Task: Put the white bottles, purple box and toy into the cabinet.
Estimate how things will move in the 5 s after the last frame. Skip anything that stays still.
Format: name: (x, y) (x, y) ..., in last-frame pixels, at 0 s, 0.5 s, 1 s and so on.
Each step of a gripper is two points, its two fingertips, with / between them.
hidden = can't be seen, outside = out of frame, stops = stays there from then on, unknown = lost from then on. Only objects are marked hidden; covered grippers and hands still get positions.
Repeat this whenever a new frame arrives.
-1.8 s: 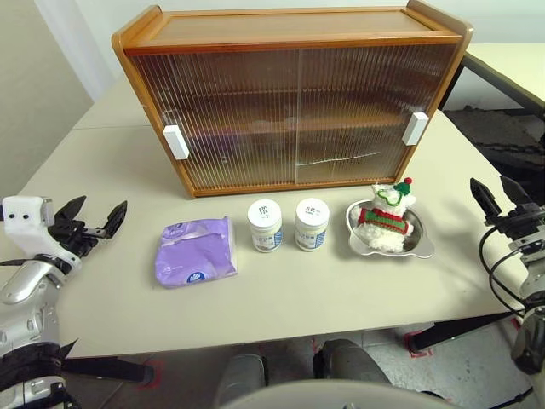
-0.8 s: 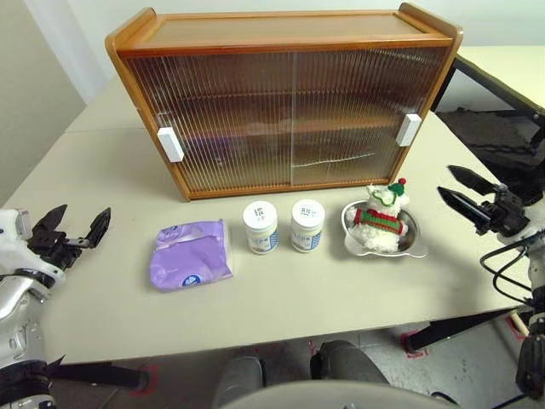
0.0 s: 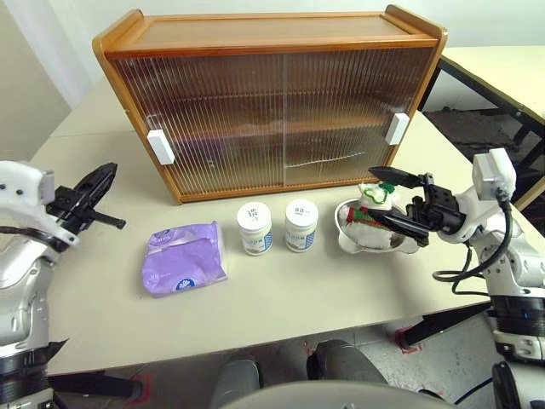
ribbed glass sliding door: (214, 121) (215, 120) (220, 118) (246, 117) (291, 117) (328, 115) (336, 114) (332, 114) stops
purple tissue pack: (184, 258) (186, 256) (188, 253) (189, 253) (190, 253) (189, 254) (186, 256) (183, 258) (182, 258) (180, 248) (170, 203)
left gripper: (112, 163)/(117, 164) (144, 149)/(148, 151) (156, 147)/(160, 150) (182, 142)/(185, 145) (225, 135)/(228, 139) (260, 137)/(263, 140) (262, 142)/(270, 150) (219, 164)/(239, 181) (164, 212)/(189, 223) (135, 229)/(156, 233) (128, 184)/(139, 188)
right gripper: (366, 210)/(368, 169) (351, 216)/(352, 170) (344, 213)/(348, 169) (341, 209)/(347, 166) (339, 203)/(345, 162) (338, 201)/(346, 162) (340, 202)/(348, 163) (340, 206)/(347, 166) (337, 215)/(341, 173) (333, 222)/(337, 178) (334, 222)/(337, 179)

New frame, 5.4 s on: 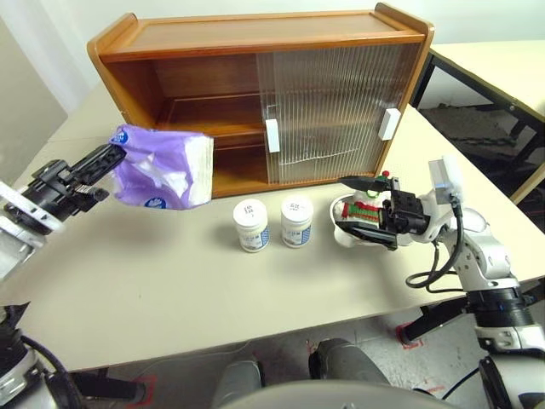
ribbed glass sliding door: (331, 114) (335, 115) (338, 115) (340, 115) (341, 114) (339, 114) (341, 114) (340, 113) (341, 113) (349, 113) (360, 114)
purple tissue pack: (162, 167) (176, 126) (185, 94) (199, 93) (207, 98) (208, 103) (210, 102) (207, 100) (209, 98) (218, 96) (227, 94)
white bottle: (251, 226) (254, 224) (256, 223) (259, 222) (259, 222) (257, 225) (258, 224) (258, 223) (260, 221) (266, 220) (273, 222)
white bottle: (296, 222) (299, 220) (301, 220) (303, 219) (303, 219) (302, 222) (304, 221) (303, 220) (304, 219) (310, 219) (318, 221)
left gripper: (122, 147)/(126, 153) (137, 111)/(142, 115) (146, 82)/(152, 85) (168, 71)/(174, 74) (174, 66)/(191, 66) (165, 80)/(198, 78) (183, 113)/(200, 115) (191, 116)/(196, 118) (193, 102)/(198, 104) (204, 101)/(209, 103) (214, 105)/(219, 108)

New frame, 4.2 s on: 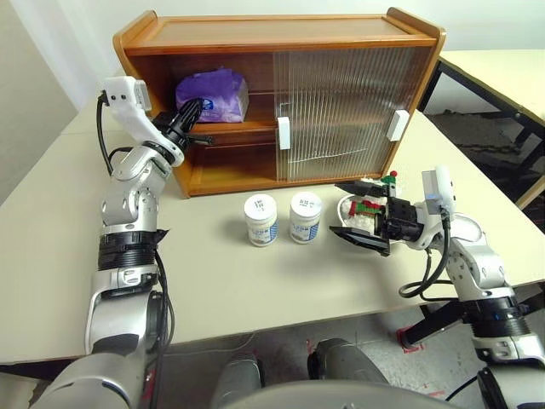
ribbed glass sliding door: (342, 112) (354, 113) (365, 114) (370, 114) (356, 113) (351, 112) (350, 112) (345, 112) stops
purple tissue pack: (212, 97) (222, 95) (231, 93) (235, 92) (223, 93) (218, 92) (218, 89) (212, 89) stops
white bottle: (261, 220) (269, 221) (276, 222) (279, 222) (271, 221) (267, 221) (267, 221) (263, 222) stops
white bottle: (305, 217) (313, 219) (321, 222) (324, 222) (315, 219) (312, 218) (312, 218) (308, 218) stops
left gripper: (198, 98)/(203, 100) (208, 103)/(213, 105) (218, 107)/(223, 110) (223, 110)/(227, 112) (233, 116)/(238, 119) (231, 110)/(235, 112) (234, 100)/(238, 103) (225, 130)/(242, 144) (217, 180)/(241, 206) (237, 213)/(257, 240) (253, 225)/(272, 253)

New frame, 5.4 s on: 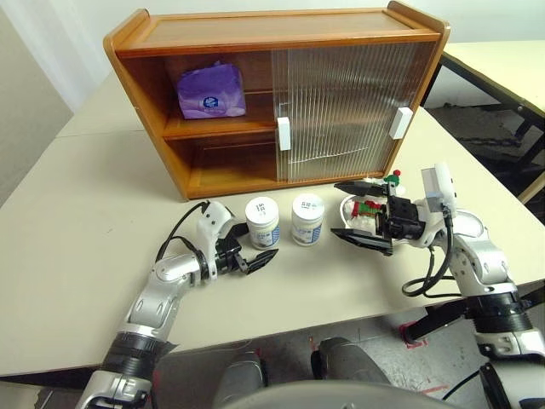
white bottle: (262, 223) (261, 222) (221, 193) (208, 169) (221, 156) (224, 156) (227, 155) stops
left gripper: (260, 222)/(279, 249) (257, 222)/(275, 242) (214, 197)/(239, 210) (200, 174)/(227, 185) (212, 159)/(239, 168) (214, 161)/(241, 169) (216, 162)/(244, 170) (213, 163)/(245, 171) (214, 172)/(245, 178) (212, 177)/(226, 180) (214, 173)/(219, 174)
right gripper: (330, 229)/(334, 185) (330, 230)/(334, 186) (329, 225)/(333, 182) (324, 208)/(331, 170) (315, 211)/(323, 172) (314, 212)/(322, 173) (313, 212)/(322, 173) (315, 214)/(323, 173) (312, 217)/(320, 176) (308, 219)/(316, 177) (305, 220)/(314, 178)

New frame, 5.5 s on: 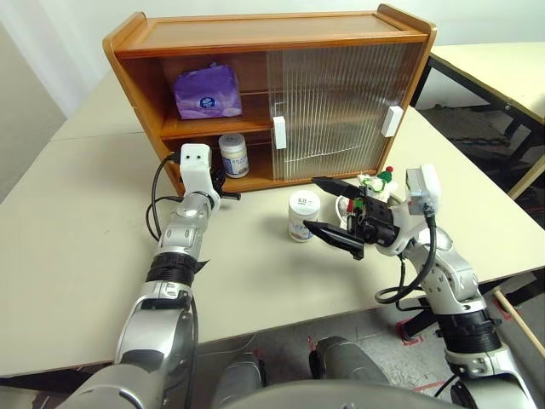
ribbed glass sliding door: (336, 111) (335, 111) (335, 111) (334, 111) (333, 110) (332, 110) (330, 110) (329, 108) stops
purple tissue pack: (208, 92) (206, 92) (205, 92) (205, 92) (203, 92) (201, 93) (199, 93) (196, 92) (194, 92) (198, 93) (193, 94)
white bottle: (234, 155) (237, 154) (239, 153) (251, 150) (255, 149) (255, 149) (253, 149) stops
white bottle: (303, 216) (303, 216) (302, 216) (302, 216) (301, 216) (300, 216) (299, 217) (298, 217) (298, 216) (301, 216) (257, 192)
left gripper: (221, 168)/(226, 170) (219, 167)/(224, 169) (215, 166)/(220, 168) (235, 160)/(240, 163) (245, 162)/(249, 164) (252, 163)/(256, 164) (242, 177)/(252, 181) (261, 204)/(279, 230) (292, 216)/(308, 245) (295, 216)/(311, 238) (252, 193)/(272, 207)

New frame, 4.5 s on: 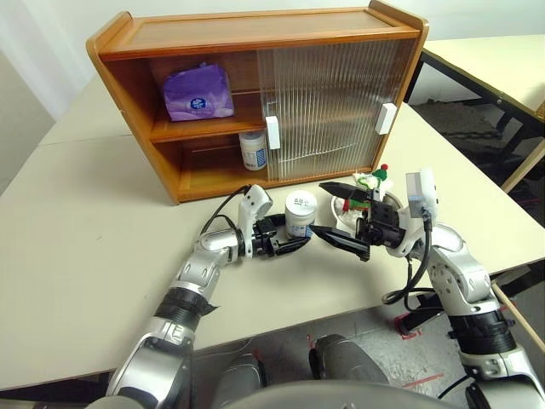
white bottle: (301, 216) (257, 192) (230, 173) (218, 160) (218, 155) stops
left gripper: (295, 216)/(311, 238) (252, 193)/(272, 207) (222, 176)/(246, 186) (208, 164)/(234, 172) (207, 160)/(234, 167) (205, 164)/(235, 171) (200, 172)/(234, 177) (213, 175)/(241, 181) (265, 160)/(276, 164) (285, 144)/(289, 146) (283, 136)/(287, 138)

